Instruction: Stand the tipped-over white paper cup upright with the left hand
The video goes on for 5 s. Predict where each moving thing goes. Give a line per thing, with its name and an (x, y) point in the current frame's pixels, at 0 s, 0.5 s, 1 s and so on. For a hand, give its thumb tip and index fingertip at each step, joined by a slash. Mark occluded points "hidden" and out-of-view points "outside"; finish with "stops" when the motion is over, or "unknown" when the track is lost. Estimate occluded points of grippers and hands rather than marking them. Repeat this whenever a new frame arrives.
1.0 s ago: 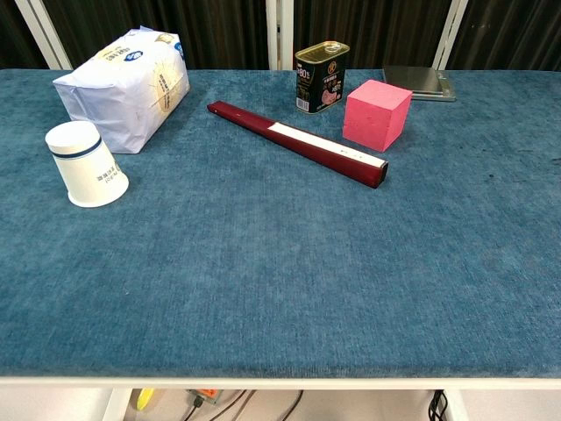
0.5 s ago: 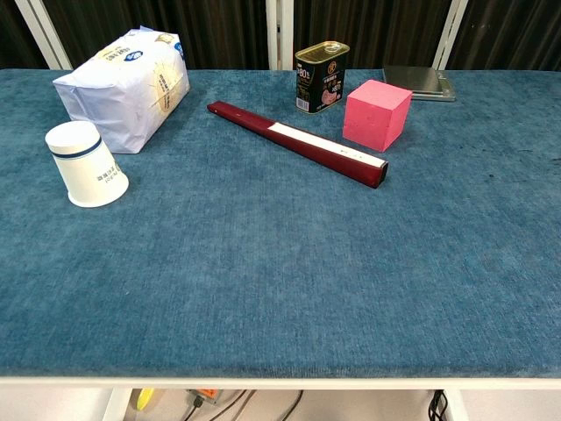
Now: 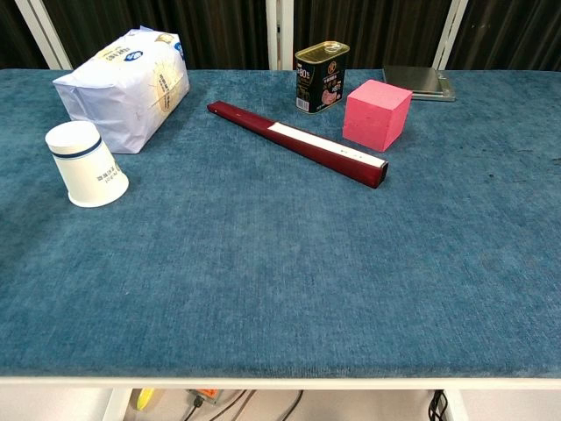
white paper cup: (87, 165) (87, 165) (87, 165) (88, 165) (120, 157) (175, 156) (182, 179) (185, 184) (188, 184) (197, 181) (195, 170)
left robot hand: outside (30, 198)/(109, 101) (43, 199)/(119, 121) (64, 179)/(110, 136) (103, 175)/(131, 129) (166, 179)/(173, 129) (174, 200)/(180, 153) (171, 209)/(190, 156) (172, 239)/(218, 141) (194, 226)/(252, 153) (208, 205)/(238, 160)

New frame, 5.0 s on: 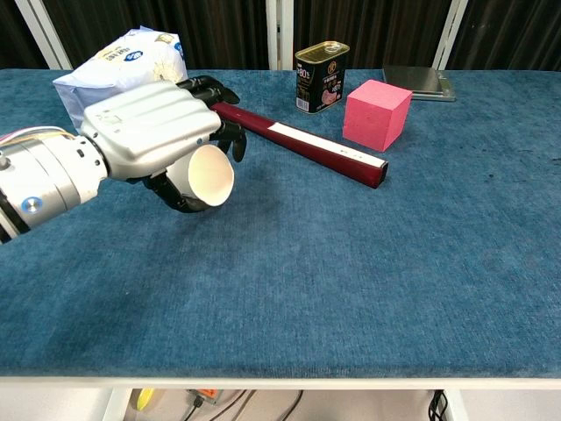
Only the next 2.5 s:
white paper cup: (195, 170) (209, 145) (133, 150) (132, 169) (138, 167) (138, 167)
left robot hand: (208, 205)/(238, 160) (222, 165)/(237, 114) (139, 145)/(143, 100) (136, 166)/(142, 115) (131, 168)/(144, 96) outside

